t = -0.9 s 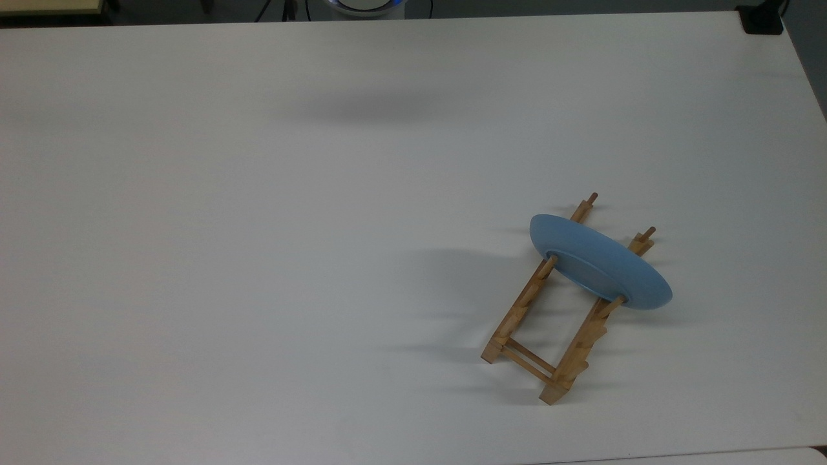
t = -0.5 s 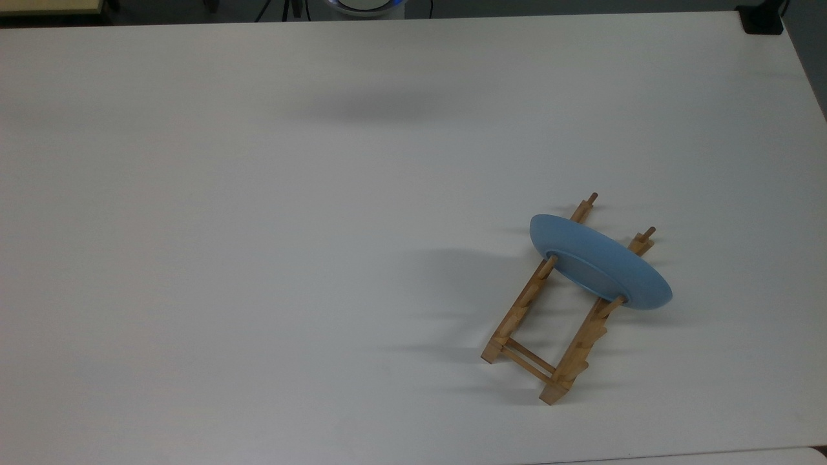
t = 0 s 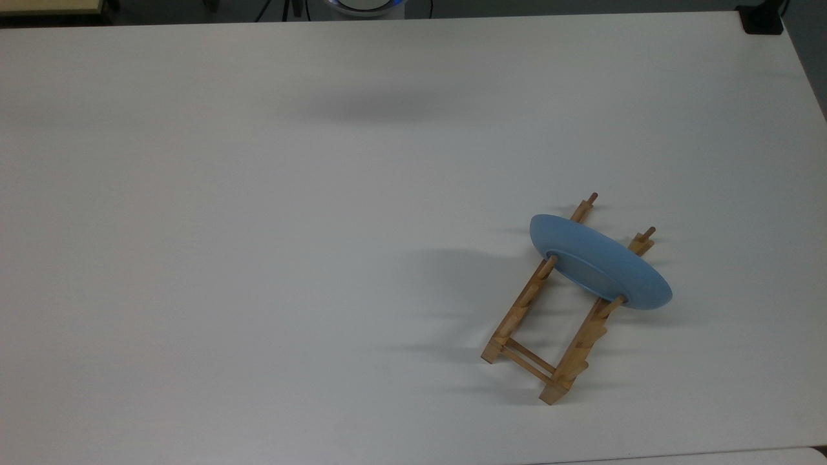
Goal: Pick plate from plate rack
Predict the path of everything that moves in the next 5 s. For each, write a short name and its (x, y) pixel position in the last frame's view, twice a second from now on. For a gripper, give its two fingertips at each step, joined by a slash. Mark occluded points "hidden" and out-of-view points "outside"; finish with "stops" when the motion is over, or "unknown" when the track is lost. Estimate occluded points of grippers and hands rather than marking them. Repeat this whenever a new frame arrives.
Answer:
blue plate: (601, 262) (601, 262) (601, 262) (601, 262) (601, 262) (601, 262) (601, 262) (607, 264) (614, 263) (597, 248) (519, 214)
gripper: (218, 7)/(295, 12) (227, 10)/(304, 11) (284, 69)/(360, 57) (412, 110)/(489, 98) (510, 181)/(578, 186) (519, 216)/(578, 223) (535, 225)/(572, 230) (546, 228)/(562, 230) (551, 228)/(561, 229) (558, 200)/(568, 201) (467, 149)/(476, 150)

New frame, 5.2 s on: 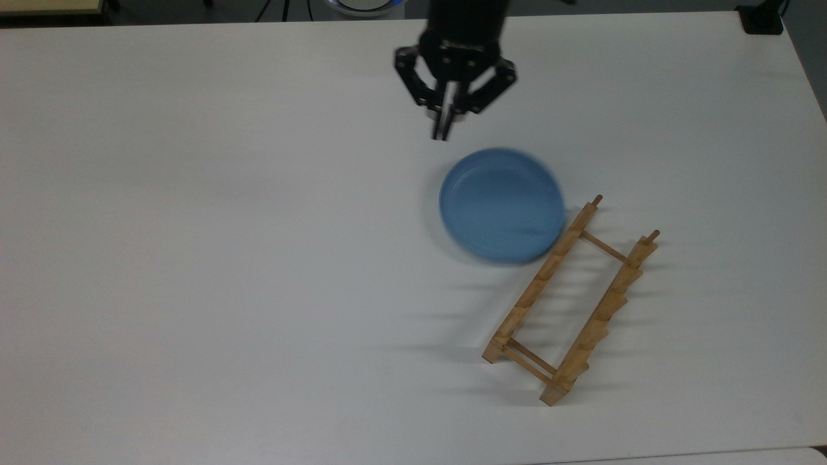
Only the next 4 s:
blue plate: (503, 207) (517, 172) (518, 185) stops
gripper: (434, 134)/(441, 135) (394, 128)/(408, 129) (392, 128)/(447, 130) (416, 129)/(474, 129) (418, 125)/(478, 125) (379, 95)/(445, 102) (296, 57)/(367, 71) (222, 21)/(298, 19) (242, 31)/(318, 28)

